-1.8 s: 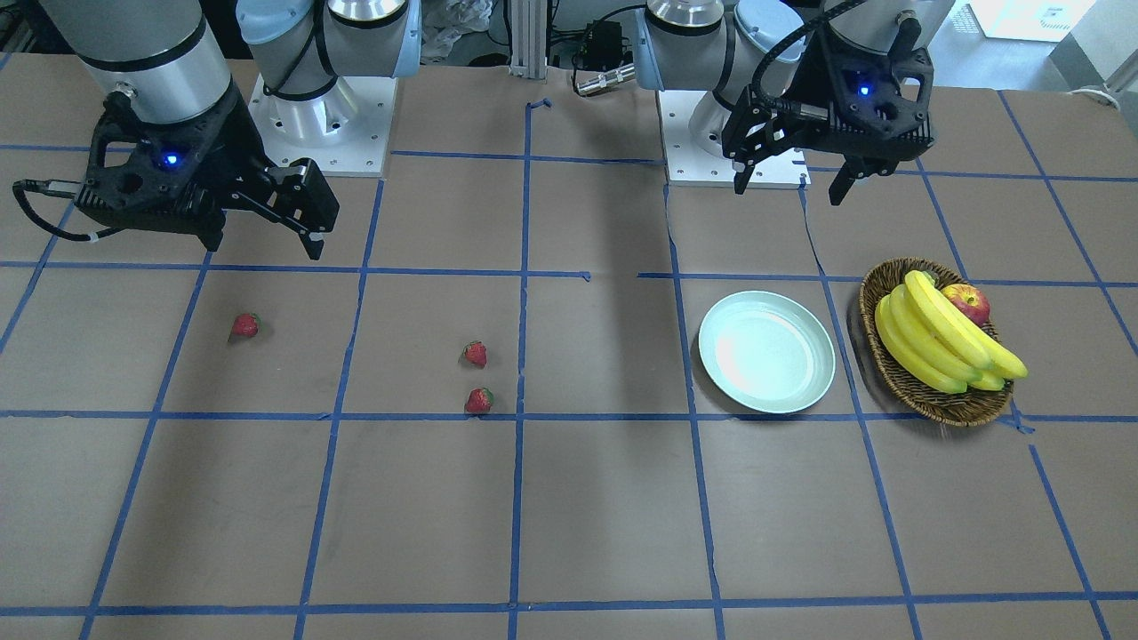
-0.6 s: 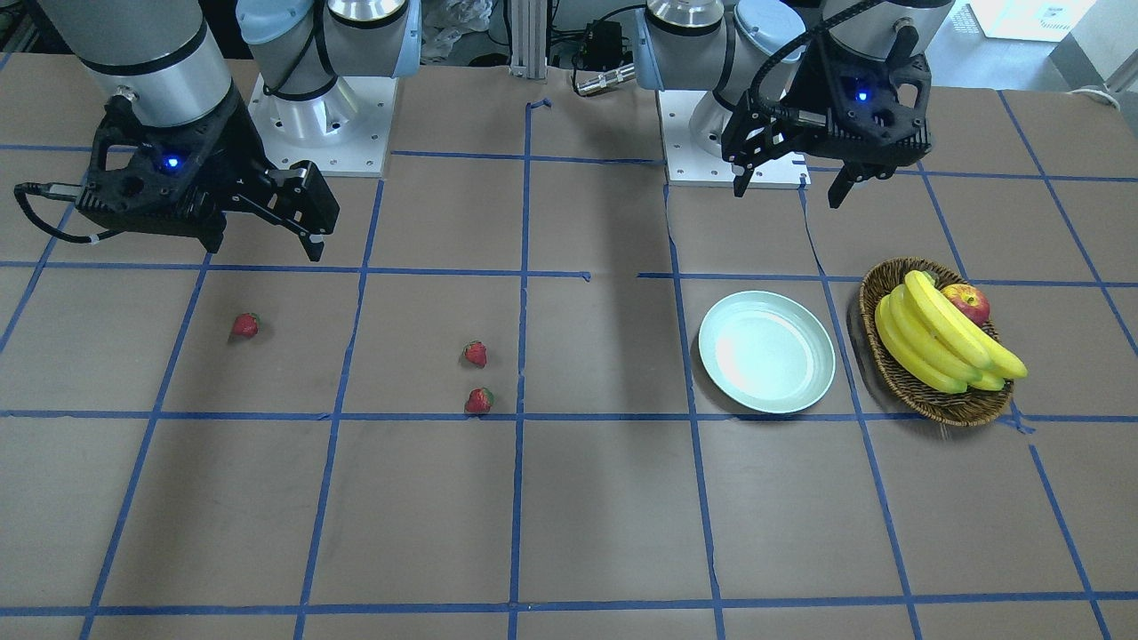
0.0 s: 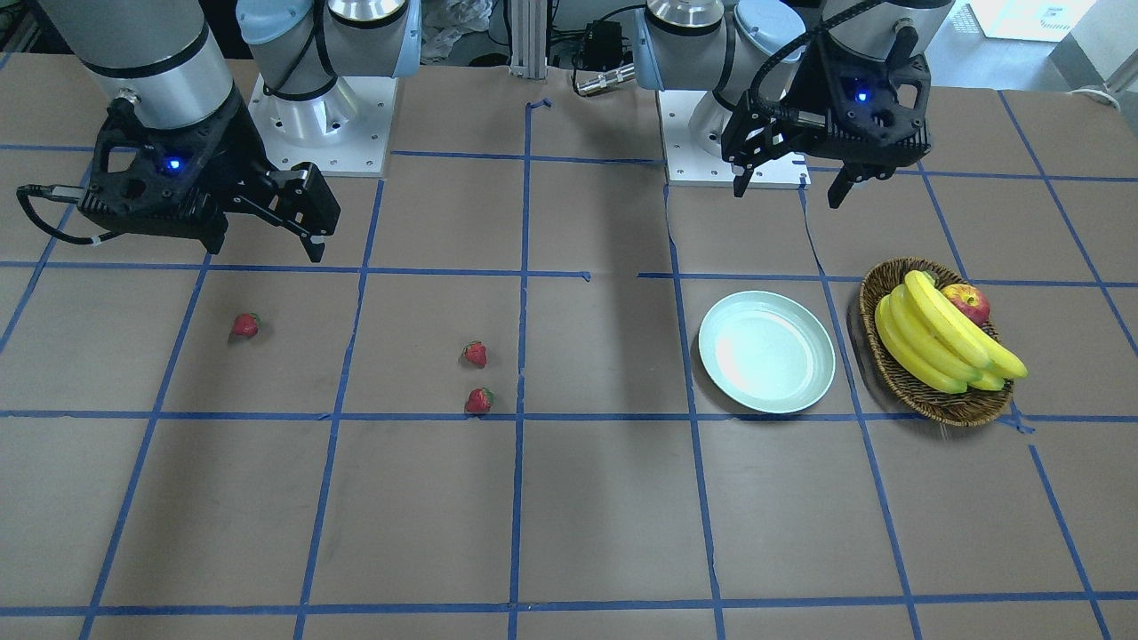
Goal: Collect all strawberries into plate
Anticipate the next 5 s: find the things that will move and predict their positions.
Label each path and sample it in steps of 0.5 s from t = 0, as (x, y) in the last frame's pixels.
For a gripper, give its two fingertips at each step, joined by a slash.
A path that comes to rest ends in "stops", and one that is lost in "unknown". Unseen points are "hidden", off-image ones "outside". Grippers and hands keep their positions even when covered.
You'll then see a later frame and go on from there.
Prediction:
red strawberry: (245, 325) (245, 325) (245, 325) (245, 325) (245, 325) (245, 325) (245, 325) (245, 325) (238, 340) (290, 352) hidden
robot's right gripper: (316, 256)/(223, 248) (308, 271)/(218, 262) (251, 293)/(168, 290) (258, 316)/(186, 320) (284, 319)/(221, 327) (280, 317)/(218, 324) (269, 319)/(228, 324) (259, 323)/(237, 325) (251, 337)/(227, 338) (349, 352)/(324, 351) (491, 366)/(467, 363)

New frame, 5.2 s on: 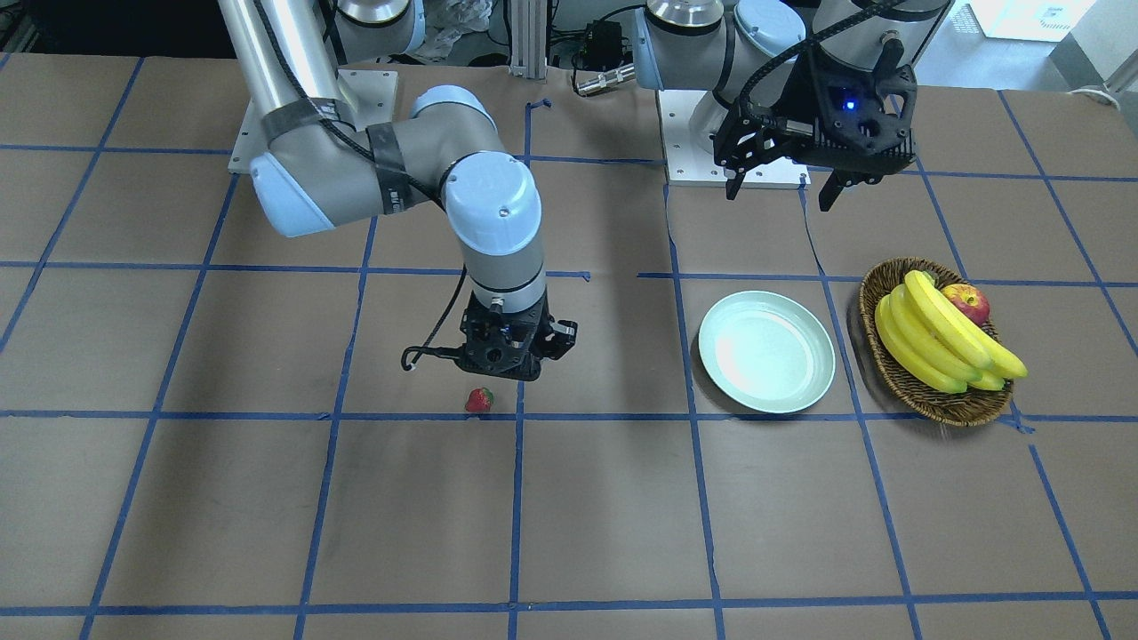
red strawberry: hidden hidden (475, 354) hidden hidden hidden hidden (475, 354) (499, 358) hidden hidden
robot's right gripper: (538, 364)/(514, 360) (587, 346)/(565, 343) (596, 343)/(558, 338) (555, 357)/(493, 354) (522, 338)/(461, 344) (512, 341)/(453, 346) (501, 349)/(455, 353) (489, 352)/(468, 354) (510, 362)/(488, 362) (589, 356)/(567, 354) (634, 347)/(613, 344)

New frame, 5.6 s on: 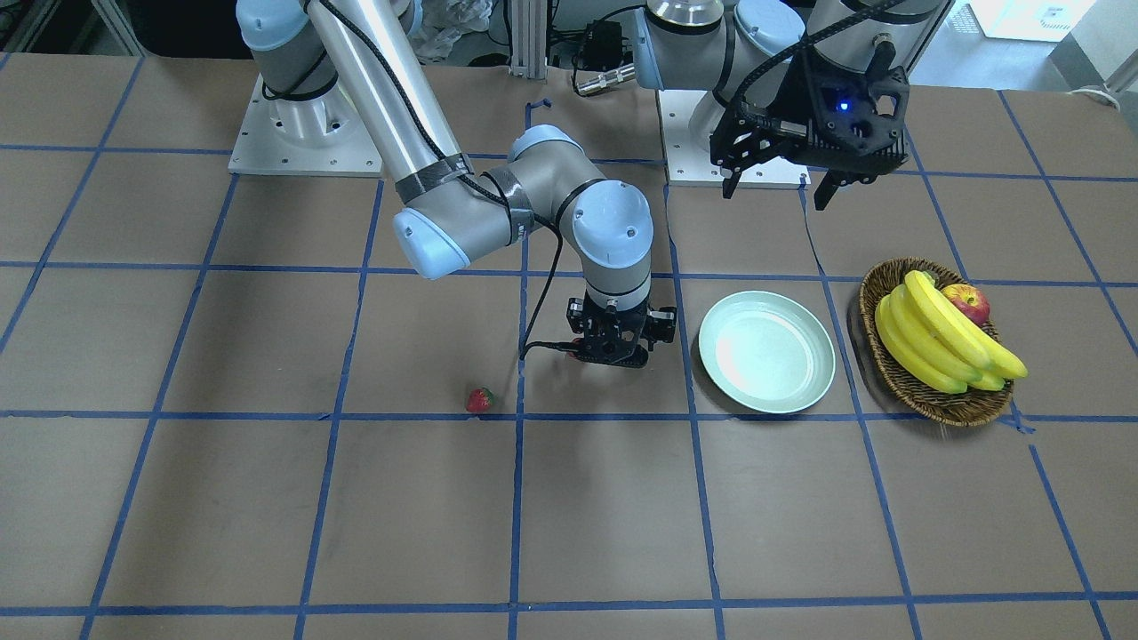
red strawberry: (478, 402) (478, 402) (478, 402) (478, 402) (478, 402) (475, 403) (486, 401) (520, 392) (570, 377) (614, 368) (624, 386)
robot's right gripper: (649, 345)/(603, 340) (624, 358)/(560, 353) (545, 384)/(480, 379) (498, 394)/(436, 384) (497, 400)/(439, 388) (497, 406)/(445, 395) (487, 405)/(465, 400) (519, 406)/(497, 401) (609, 376)/(587, 374) (627, 358)/(606, 356) (646, 362)/(595, 358)

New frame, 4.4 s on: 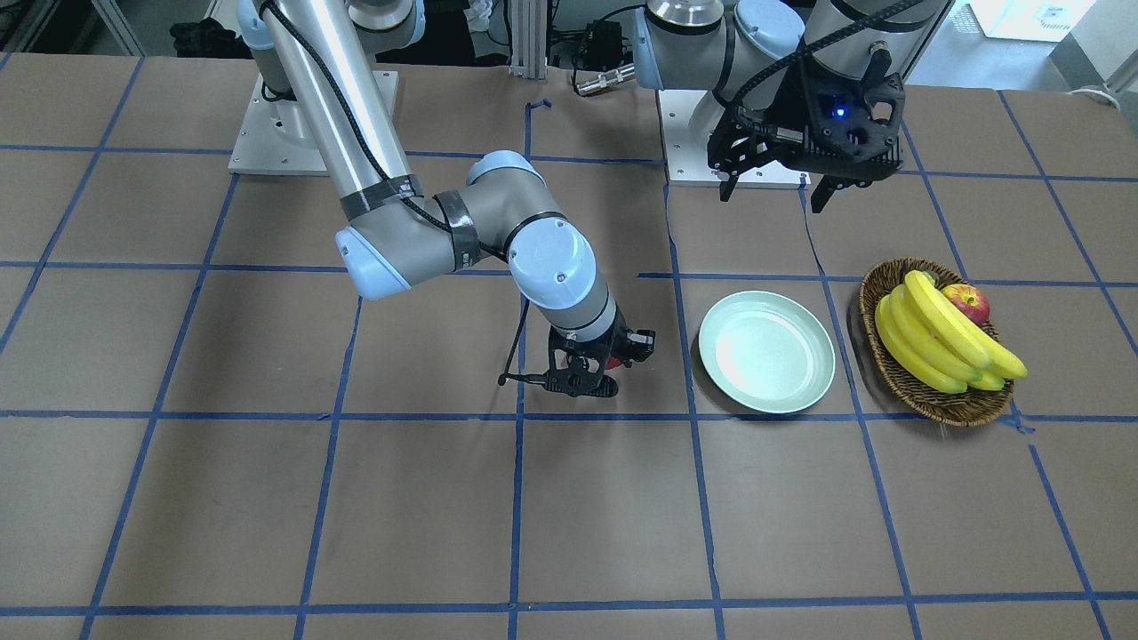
red strawberry: (612, 363) (622, 381) (632, 399) (640, 414) stops
robot's right gripper: (629, 362)/(607, 360) (634, 359)/(598, 356) (652, 366)/(588, 362) (548, 344)/(477, 332) (419, 303)/(338, 293) (339, 252)/(252, 245) (320, 226)/(230, 218) (324, 217)/(233, 210) (310, 226)/(217, 218) (314, 222)/(222, 214) (317, 214)/(227, 205)

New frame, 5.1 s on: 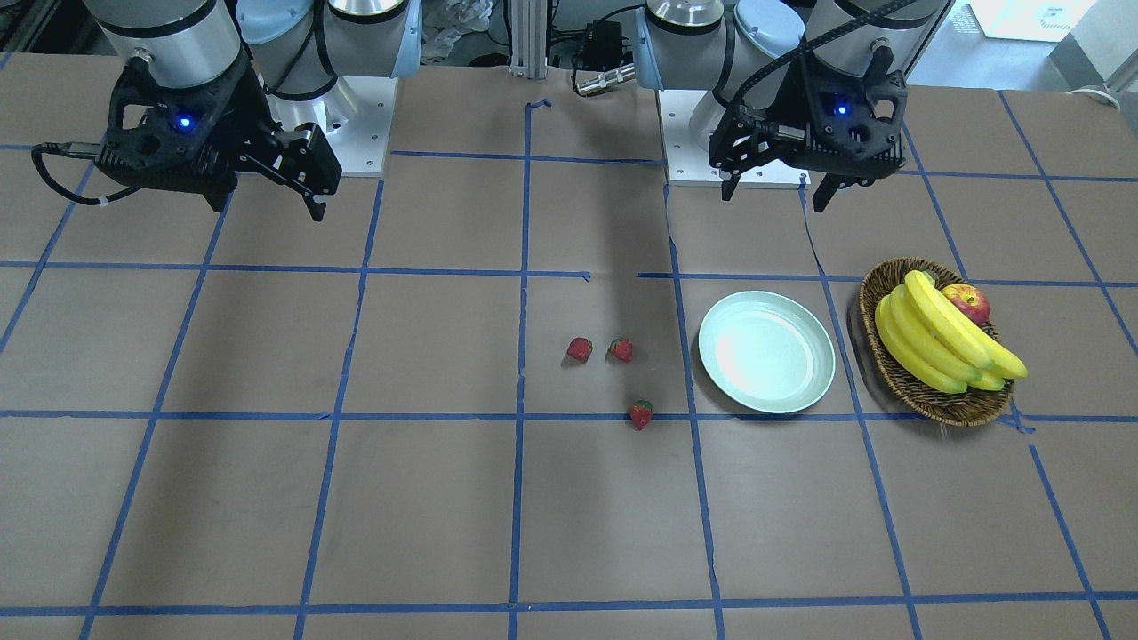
robot's left gripper: (813, 205)/(730, 195) (803, 213)/(721, 203) (762, 274)/(687, 268) (743, 357)/(671, 353) (714, 407)/(647, 403) (681, 426)/(619, 421) (667, 419)/(612, 414) (654, 414)/(623, 411) (664, 406)/(642, 404) (707, 371)/(686, 367) (748, 326)/(728, 320)

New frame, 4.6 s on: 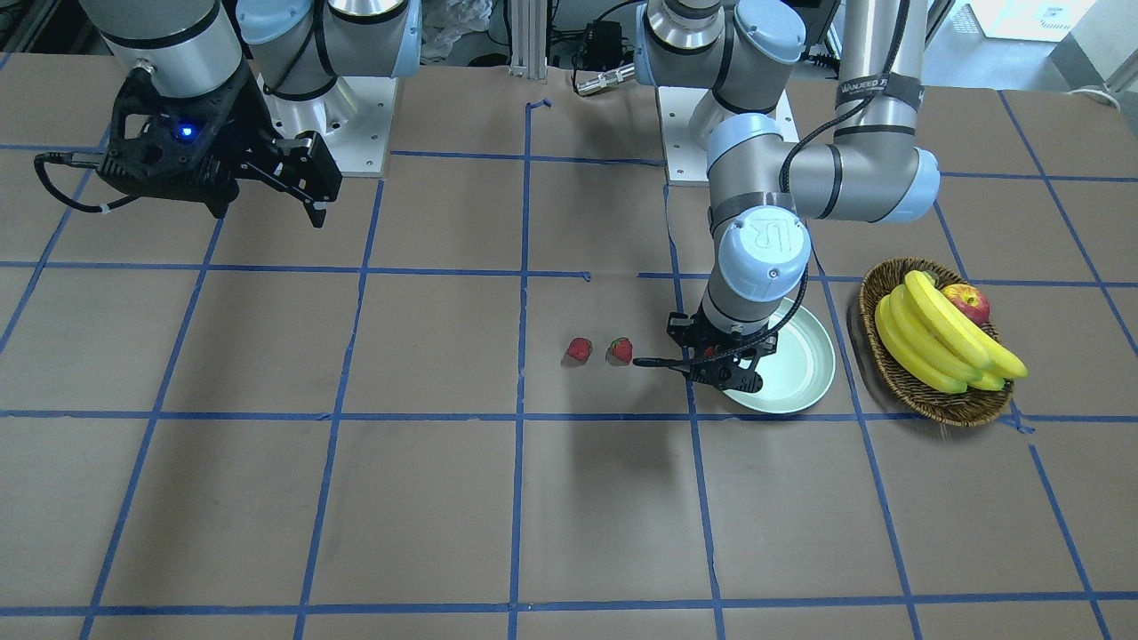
red strawberry: (621, 350) (621, 350) (621, 350) (621, 350) hidden hidden hidden hidden (726, 348) (746, 336) (767, 325)
robot's left gripper: (721, 355)/(699, 351) (753, 322)/(733, 317) (765, 335)/(708, 323) (703, 343)/(642, 343) (663, 348)/(608, 355) (649, 351)/(603, 357) (635, 354)/(614, 356) (669, 358)/(648, 358) (744, 342)/(722, 339) (765, 338)/(735, 331) (752, 344)/(690, 337)

